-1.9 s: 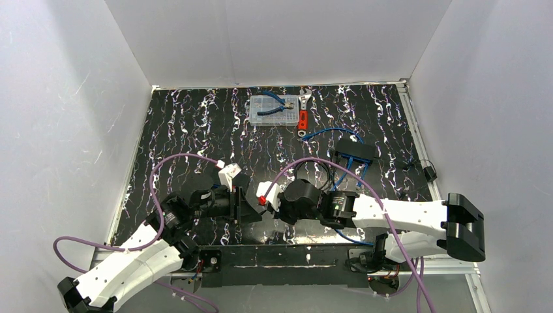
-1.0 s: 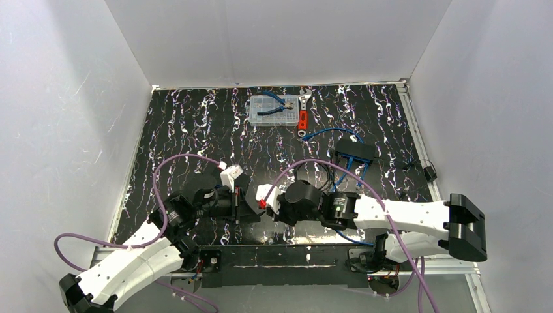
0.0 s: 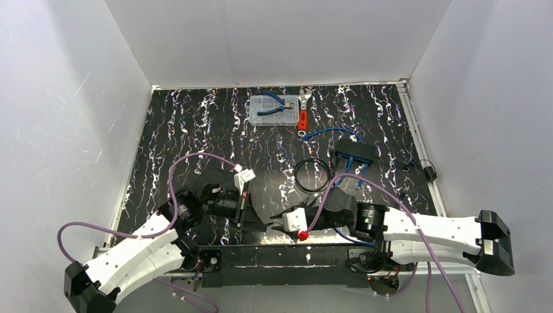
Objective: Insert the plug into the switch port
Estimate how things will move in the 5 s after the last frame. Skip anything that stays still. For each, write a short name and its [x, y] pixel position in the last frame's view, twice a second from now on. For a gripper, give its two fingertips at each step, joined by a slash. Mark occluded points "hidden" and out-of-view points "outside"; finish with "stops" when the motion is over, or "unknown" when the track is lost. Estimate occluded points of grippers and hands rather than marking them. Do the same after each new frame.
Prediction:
robot's left gripper: [266, 229]/[266, 229] [267, 230]/[267, 230] [267, 231]/[267, 231] [267, 232]/[267, 232] [256, 216]/[267, 221] [228, 190]/[251, 190] [202, 180]/[225, 173] [207, 177]/[227, 170] [214, 179]/[230, 173] stops
robot's right gripper: [271, 228]/[269, 219] [269, 232]/[268, 224] [268, 231]/[267, 226] [267, 229]/[267, 229] [267, 221]/[267, 221] [263, 207]/[263, 207] [257, 190]/[257, 190] stops

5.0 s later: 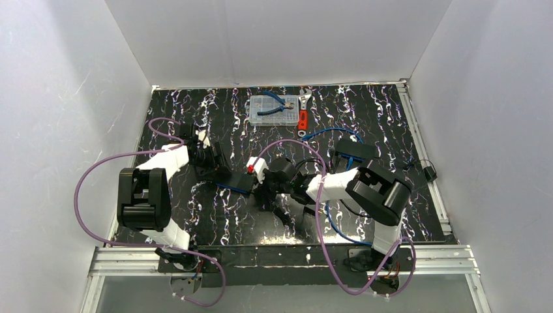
black network switch with blue edge: [235, 182] [235, 182] [235, 182] [235, 182] [235, 182] [235, 182] [236, 182] [239, 187] [242, 196] [246, 205] [249, 210]
thin bundled black cord with plug: [282, 216] [282, 215] [282, 214] [282, 214] [282, 214] [282, 214] [282, 214] [285, 215] [291, 221] [297, 228] [302, 230]
robot's left gripper: [217, 177]/[231, 172] [217, 178]/[231, 172] [217, 178]/[231, 172] [217, 178]/[231, 172] [217, 178]/[231, 172] [218, 178]/[231, 173] [219, 179]/[232, 175] [223, 182]/[235, 180] [223, 193]/[235, 190] [228, 207]/[241, 203] [231, 210]/[245, 203]
robot's right gripper: [255, 190]/[255, 190] [255, 189]/[255, 189] [255, 188]/[255, 188] [255, 188]/[255, 188] [255, 188]/[255, 188] [255, 187]/[255, 187] [255, 186]/[255, 186] [257, 188]/[257, 188] [259, 197]/[259, 197] [265, 209]/[265, 209] [270, 215]/[271, 210]

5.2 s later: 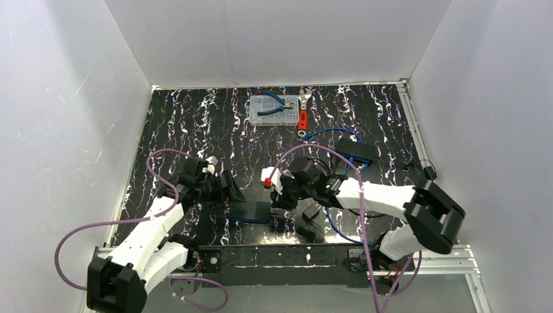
small black power adapter: [311, 213] [311, 213] [311, 213] [310, 213] [299, 214] [269, 178] [263, 160] [260, 150] stops
thin bundled black cord with plug: [303, 231] [303, 231] [303, 231] [303, 230] [302, 223] [296, 196] [284, 186] [279, 181] [279, 178] [279, 174] [279, 164]
robot's left gripper: [229, 207]/[245, 200] [224, 193]/[243, 188] [223, 192]/[243, 188] [223, 190]/[244, 187] [223, 189]/[244, 184] [221, 187]/[242, 181] [222, 188]/[242, 180] [228, 184]/[247, 176] [232, 193]/[250, 185] [237, 198]/[253, 190] [239, 209]/[252, 200]
robot's right gripper: [271, 206]/[272, 199] [294, 195]/[308, 181] [304, 218]/[317, 210] [309, 226]/[317, 223] [291, 208]/[294, 206] [265, 176]/[268, 175] [248, 158]/[254, 155] [262, 167]/[270, 161] [275, 231]/[280, 224] [267, 236]/[272, 230] [263, 220]/[269, 215]

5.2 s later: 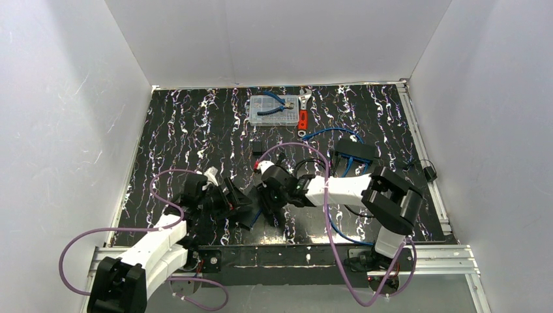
coiled black cable: [313, 176] [313, 176] [313, 176] [313, 176] [313, 176] [313, 176] [313, 176] [311, 176] [302, 181] [298, 183] [298, 183]
robot's left gripper: [239, 211]/[252, 202] [238, 211]/[252, 202] [232, 194]/[249, 187] [229, 194]/[247, 188] [231, 195]/[248, 189] [232, 194]/[249, 188] [232, 194]/[249, 188] [231, 195]/[248, 190] [225, 189]/[243, 186] [217, 184]/[236, 183] [218, 184]/[237, 183]
robot's right gripper: [262, 208]/[269, 204] [275, 193]/[285, 187] [313, 162]/[332, 159] [323, 153]/[335, 153] [323, 152]/[332, 152] [325, 151]/[333, 152] [328, 154]/[334, 155] [330, 155]/[330, 155] [314, 146]/[314, 146] [307, 176]/[307, 176] [310, 162]/[325, 158]

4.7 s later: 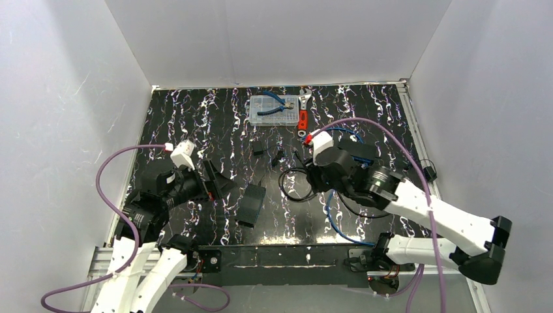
coiled black cable: [297, 183] [298, 182] [298, 183] [298, 183] [298, 183] [296, 185] [301, 197] [306, 220] [295, 209] [286, 203] [285, 202]
robot's left gripper: [217, 185]/[236, 183] [218, 185]/[238, 184] [219, 185]/[239, 184] [220, 185]/[240, 184] [220, 185]/[240, 184] [219, 185]/[239, 185] [223, 187]/[242, 186] [235, 191]/[249, 188] [241, 199]/[252, 194] [245, 199]/[251, 195] [247, 197]/[250, 196]
robot's right gripper: [307, 177]/[318, 171] [306, 156]/[321, 153] [296, 151]/[307, 148] [294, 153]/[301, 151] [294, 155]/[298, 154] [294, 157]/[294, 157] [294, 160]/[294, 160] [287, 190]/[287, 190] [269, 189]/[269, 189] [255, 193]/[255, 193] [253, 192]/[253, 192]

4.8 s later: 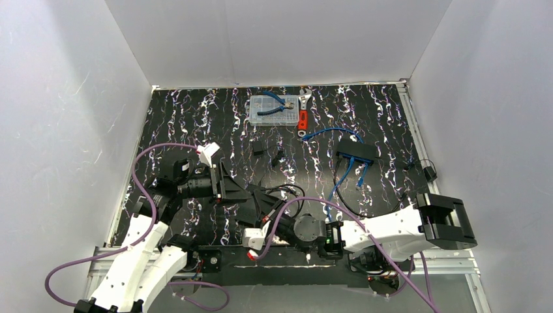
coiled black cable: [285, 201] [285, 202] [285, 204] [285, 206] [284, 209] [285, 211] [287, 213] [288, 215] [289, 216] [289, 217] [294, 229]
robot's left gripper: [247, 198]/[250, 196] [248, 196]/[249, 196] [249, 195]/[249, 195] [250, 197]/[250, 197] [251, 201]/[251, 201] [251, 204]/[251, 204] [252, 207]/[252, 207] [253, 209]/[253, 209] [253, 210]/[254, 210] [253, 211]/[254, 212] [245, 197]/[253, 204]
robot's right gripper: [254, 192]/[254, 192] [253, 193]/[253, 193] [253, 199]/[256, 190] [266, 210]/[271, 193] [269, 215]/[271, 197] [263, 216]/[263, 200] [260, 212]/[259, 201] [259, 211]/[258, 203] [258, 211]/[257, 206] [257, 209]/[257, 209] [265, 206]/[265, 205]

